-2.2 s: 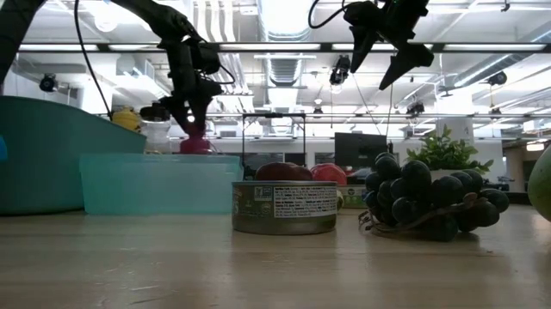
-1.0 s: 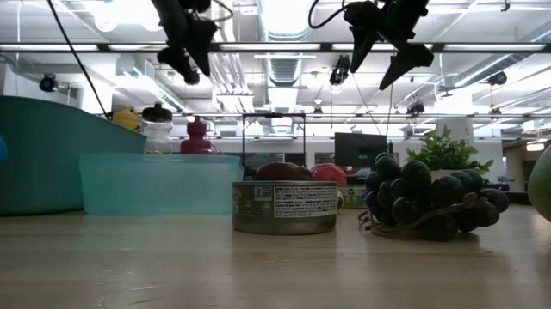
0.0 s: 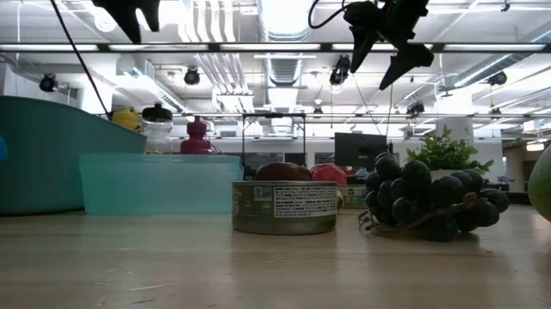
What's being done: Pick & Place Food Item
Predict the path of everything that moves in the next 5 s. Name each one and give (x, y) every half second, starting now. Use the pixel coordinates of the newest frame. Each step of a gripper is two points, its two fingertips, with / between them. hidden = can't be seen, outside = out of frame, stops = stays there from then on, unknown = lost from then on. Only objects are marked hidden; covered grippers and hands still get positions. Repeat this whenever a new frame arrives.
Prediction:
robot's left gripper: (139, 46)/(156, 33) (62, 13)/outside outside outside outside outside outside outside outside outside outside

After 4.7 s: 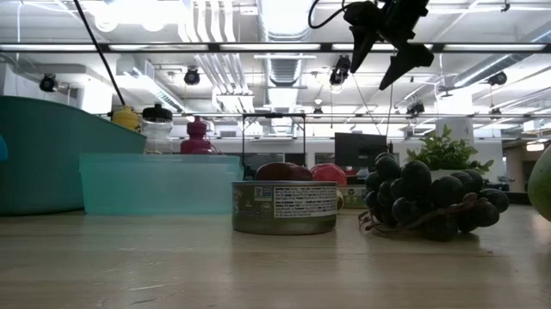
blue water bottle: (2, 149) (2, 149) (2, 149) (2, 149) (2, 149) (2, 149) (0, 151) (10, 95) (66, 51) (154, 49) (179, 68)
robot's left gripper: outside outside outside outside outside outside outside outside outside (151, 9)/outside (166, 41)/(180, 30)

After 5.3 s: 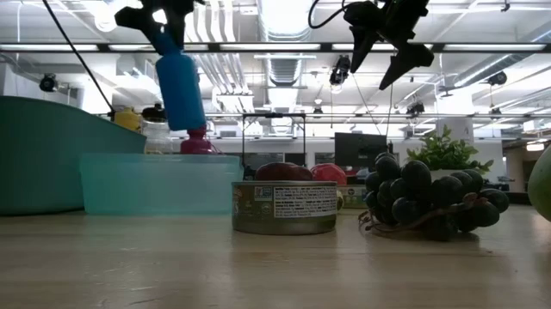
blue water bottle: (178, 83) (178, 97) (183, 117) (187, 133) (189, 150) (187, 155) stops
robot's left gripper: (164, 56)/(180, 49) (166, 70)/(182, 67) (172, 90)/(188, 87) (177, 103)/(192, 99) (183, 121)/(197, 118) (181, 130)/(195, 128) (180, 131)/(197, 128) (177, 130)/(201, 124) (176, 123)/(200, 117) (173, 101)/(196, 93) (176, 79)/(197, 68)

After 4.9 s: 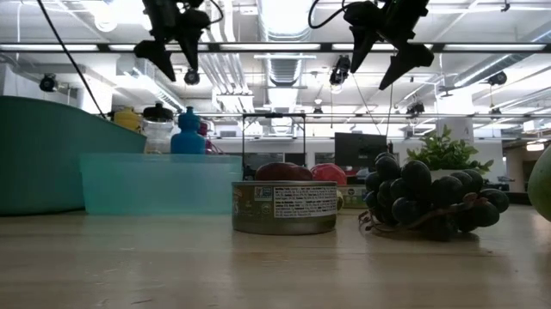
robot's left gripper: (175, 82)/(196, 71) (174, 71)/(191, 56) (170, 52)/(182, 37) (169, 46)/(174, 26) (136, 70)/(141, 43) (124, 60)/(124, 30) (43, 64)/(32, 28) outside outside outside outside

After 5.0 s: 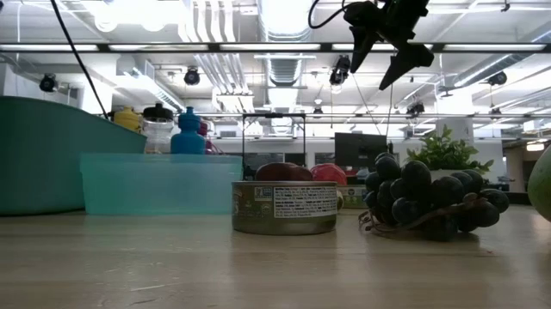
robot's left gripper: outside outside outside outside outside outside outside outside outside outside (45, 7)/(45, 6)

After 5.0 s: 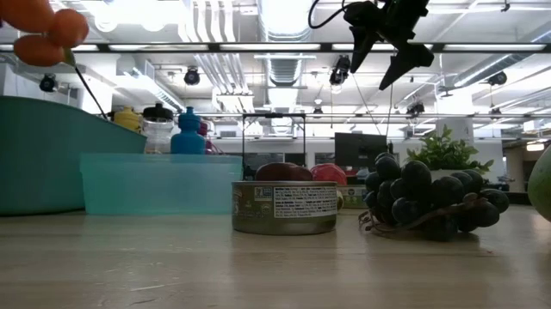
orange toy carrot bunch: (43, 30) (40, 48) (57, 66) (76, 73) (87, 85) (72, 118) (82, 135) (82, 153) (85, 166) hidden hidden
robot's left gripper: (45, 7)/(45, 6) (45, 27)/(45, 26) (63, 44)/(63, 44) (89, 46)/(89, 46) (87, 65)/(88, 64) (71, 97)/(71, 97) (78, 121)/(78, 121) (77, 140)/(77, 140) (68, 151)/(72, 151) (65, 151)/(84, 151) (66, 151)/(90, 150)

